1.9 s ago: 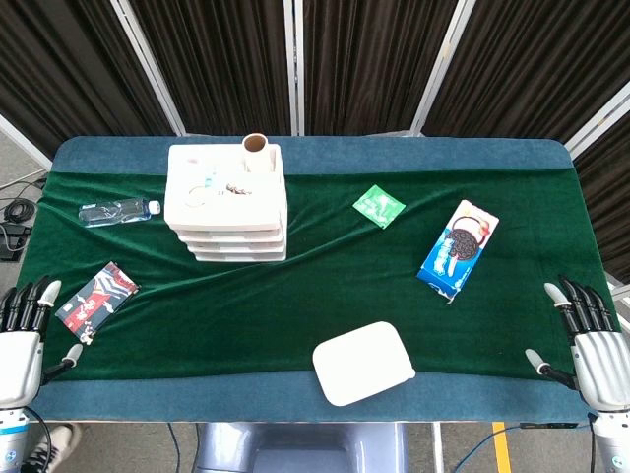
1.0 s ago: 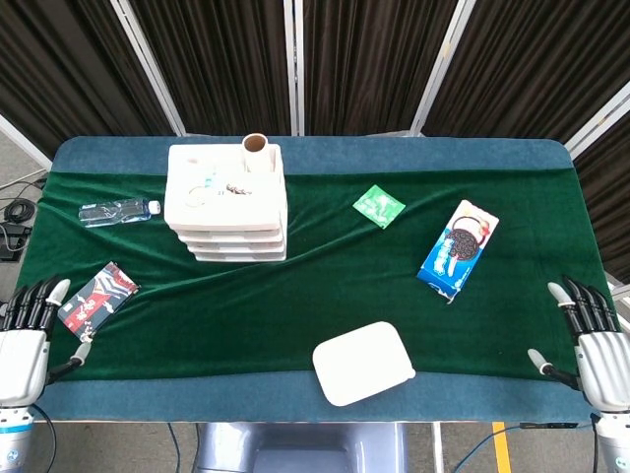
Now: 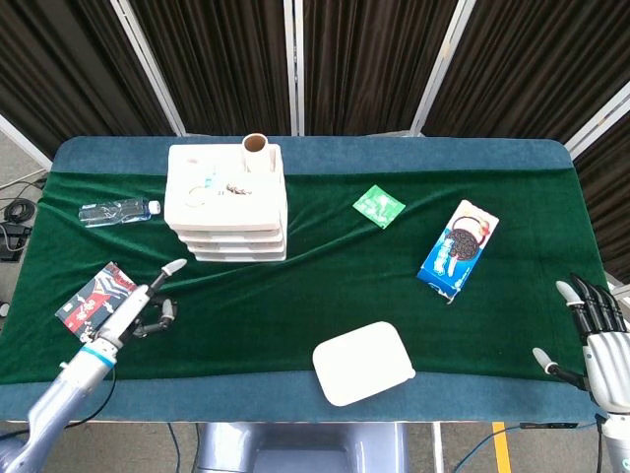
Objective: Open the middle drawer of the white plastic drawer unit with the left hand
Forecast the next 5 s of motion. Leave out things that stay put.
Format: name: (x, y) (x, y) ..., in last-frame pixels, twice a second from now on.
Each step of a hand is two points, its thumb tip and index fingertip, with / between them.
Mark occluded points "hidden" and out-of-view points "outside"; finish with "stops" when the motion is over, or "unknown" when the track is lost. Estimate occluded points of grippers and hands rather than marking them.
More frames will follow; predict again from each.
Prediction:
left robot hand: (168, 302)/(185, 261) (193, 283)/(208, 244) (211, 275)/(223, 239) (222, 270)/(232, 237) (229, 269)/(242, 236) (232, 271)/(244, 237) (233, 275)/(245, 241) (233, 278)/(246, 243) (230, 282)/(247, 247) (228, 279)/(244, 244) (230, 274)/(243, 241)
right robot hand: (534, 350)/(558, 283) (541, 348)/(568, 281) (546, 346)/(576, 278) stops

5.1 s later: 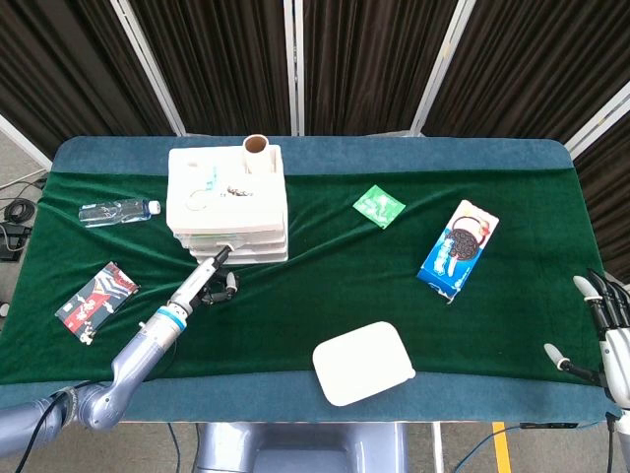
translucent white plastic drawer: (229, 214) (230, 217) (229, 222) (229, 227) stops
left robot hand: (230, 273)/(243, 240) (233, 276)/(246, 245) (231, 282)/(246, 251) (229, 288)/(246, 257) (228, 296)/(249, 265) (223, 297)/(245, 267) (214, 304)/(236, 274) (194, 319)/(222, 305) (186, 311)/(210, 285) (196, 291)/(212, 252) (209, 282)/(223, 247)

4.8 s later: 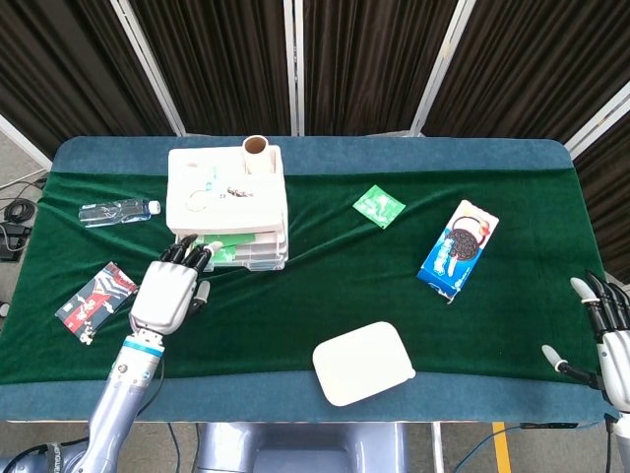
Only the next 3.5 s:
translucent white plastic drawer: (228, 232) (228, 232) (228, 234) (230, 238) (230, 243) (229, 247) stops
left robot hand: (206, 282)/(220, 243) (215, 282)/(227, 252) (217, 285)/(228, 257) (220, 289)/(230, 263) (220, 296)/(230, 271) (220, 302)/(230, 276) (219, 304)/(229, 278) (209, 295)/(222, 246)

